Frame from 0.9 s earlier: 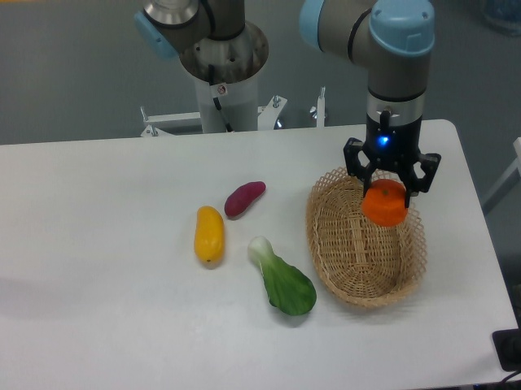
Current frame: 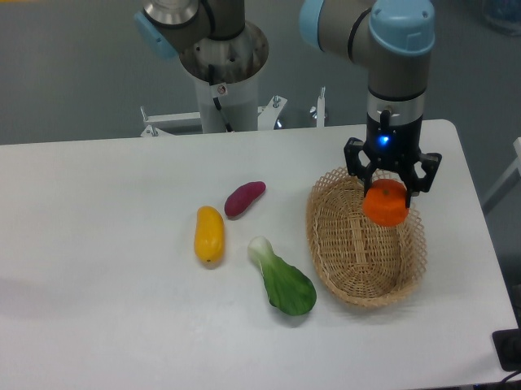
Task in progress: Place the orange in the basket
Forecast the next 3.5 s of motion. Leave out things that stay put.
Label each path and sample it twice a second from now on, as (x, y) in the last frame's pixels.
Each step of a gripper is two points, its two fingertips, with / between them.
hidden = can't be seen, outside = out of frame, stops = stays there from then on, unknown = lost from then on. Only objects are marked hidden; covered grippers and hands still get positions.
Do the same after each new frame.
orange: (385, 203) (387, 202) (384, 204) (385, 220) (378, 241) (363, 258) (356, 261) (355, 262)
gripper: (404, 203)/(371, 195) (405, 202)/(372, 194) (403, 203)/(371, 195) (400, 220)/(369, 211) (394, 246)/(365, 238) (378, 257)/(350, 250) (372, 260)/(343, 253) (383, 259)/(339, 248)

